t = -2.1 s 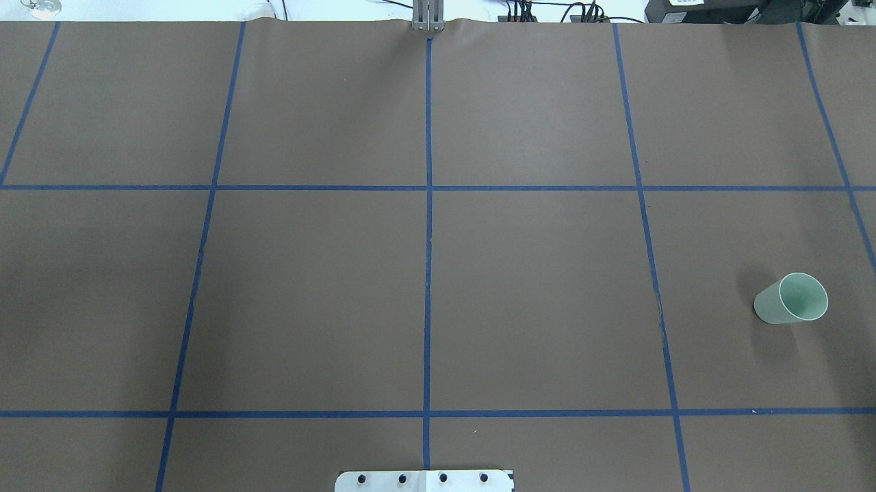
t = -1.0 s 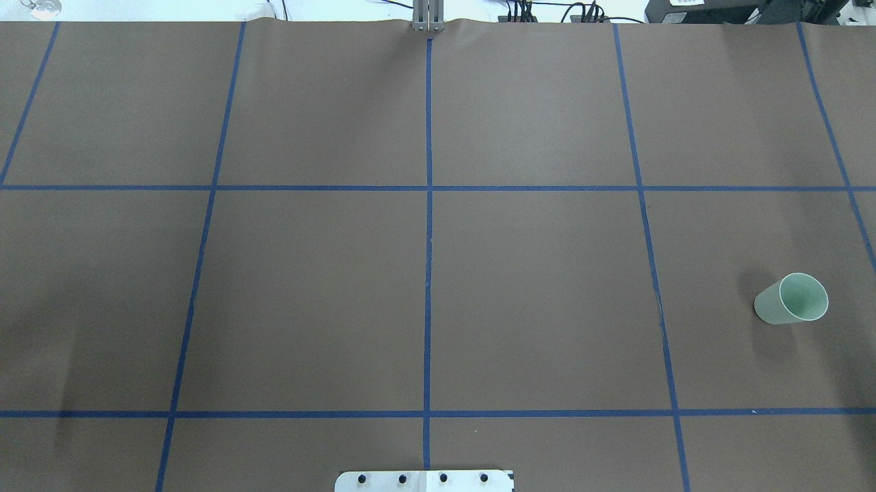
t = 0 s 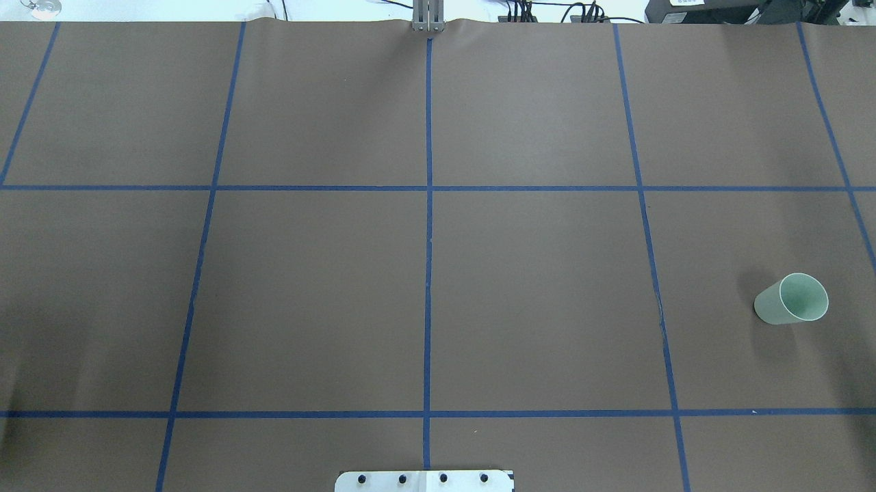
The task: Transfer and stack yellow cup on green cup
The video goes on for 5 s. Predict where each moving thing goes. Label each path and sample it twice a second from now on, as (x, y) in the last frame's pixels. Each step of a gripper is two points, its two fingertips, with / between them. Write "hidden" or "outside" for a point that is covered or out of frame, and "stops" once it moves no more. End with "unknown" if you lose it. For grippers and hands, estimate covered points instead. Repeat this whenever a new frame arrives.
robot's left gripper: outside outside outside outside outside outside outside outside outside outside (91, 44)/(134, 48)

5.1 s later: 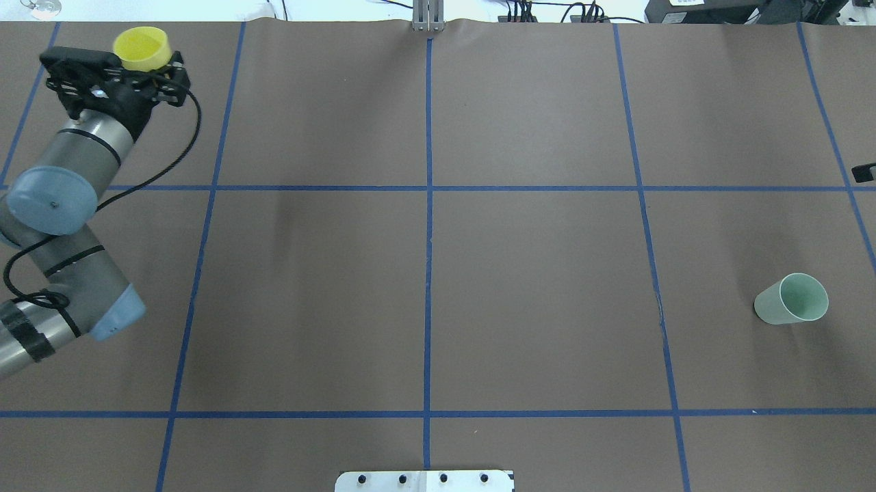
yellow cup: (144, 53) (286, 108) (329, 168) (331, 190) (334, 213) (333, 217) (331, 221) (332, 225) (334, 228) stops
robot's left gripper: (147, 53)/(188, 58) (292, 96)/(325, 116) (336, 155)/(354, 194) (345, 198)/(353, 241) (346, 202)/(354, 245) (347, 201)/(355, 245) (351, 203)/(358, 249) (350, 209)/(357, 255) (354, 212)/(360, 258) stops
robot's right gripper: (869, 173)/outside (819, 151)/(861, 130) (722, 129)/(763, 117) (566, 131)/(614, 139) (423, 174)/(483, 191) (371, 222)/(436, 236) (350, 232)/(417, 245) (349, 229)/(415, 242) (351, 224)/(415, 238) (343, 223)/(402, 236) (338, 230)/(387, 238)

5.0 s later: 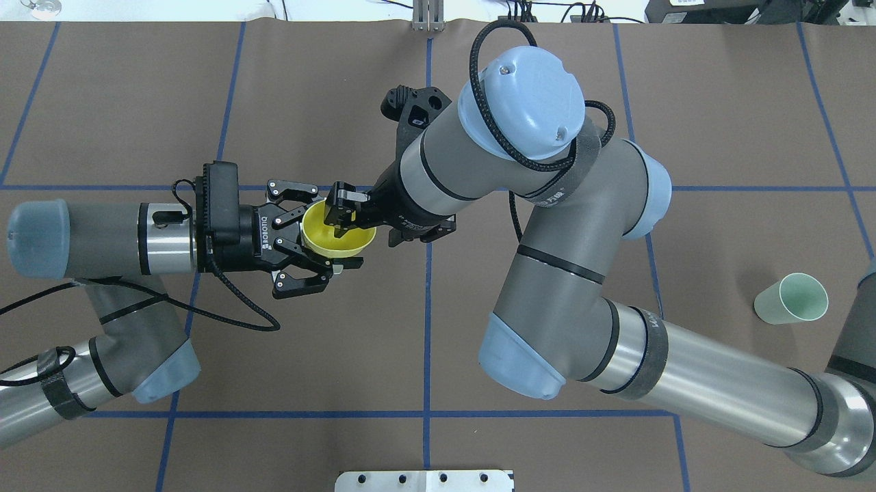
yellow cup: (338, 231) (340, 231) (348, 230) (418, 188) (488, 146) (566, 120) (640, 105) (714, 110) (762, 144) (802, 197) (830, 241)
robot's left gripper: (357, 214)/(363, 260) (357, 212)/(363, 261) (348, 206)/(356, 269) (344, 195)/(356, 256) (328, 172)/(347, 229) (243, 145)/(273, 191) (159, 125)/(198, 162) (54, 120)/(98, 154) outside outside outside
robot's right gripper: (338, 229)/(388, 238) (358, 237)/(363, 238) (367, 236)/(369, 236) (410, 207)/(412, 208) (502, 155)/(504, 155) (603, 120)/(605, 121) (688, 101)/(690, 101) (757, 111)/(759, 111) (800, 135)/(802, 135) (834, 184)/(836, 184) (875, 255)/outside

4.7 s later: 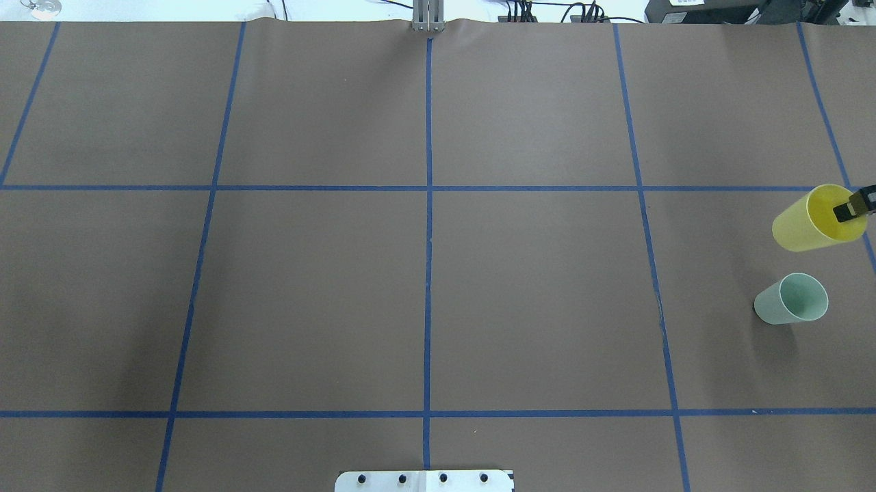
yellow cup: (819, 219) (837, 256) (838, 277) (832, 284) (829, 283) (811, 292) (802, 297) stops
robot's right gripper: (853, 217)/(855, 216) outside (875, 278)/outside (865, 286)/(866, 285) (864, 282)/(865, 282) (852, 277)/(861, 275) (847, 262)/outside outside outside outside outside

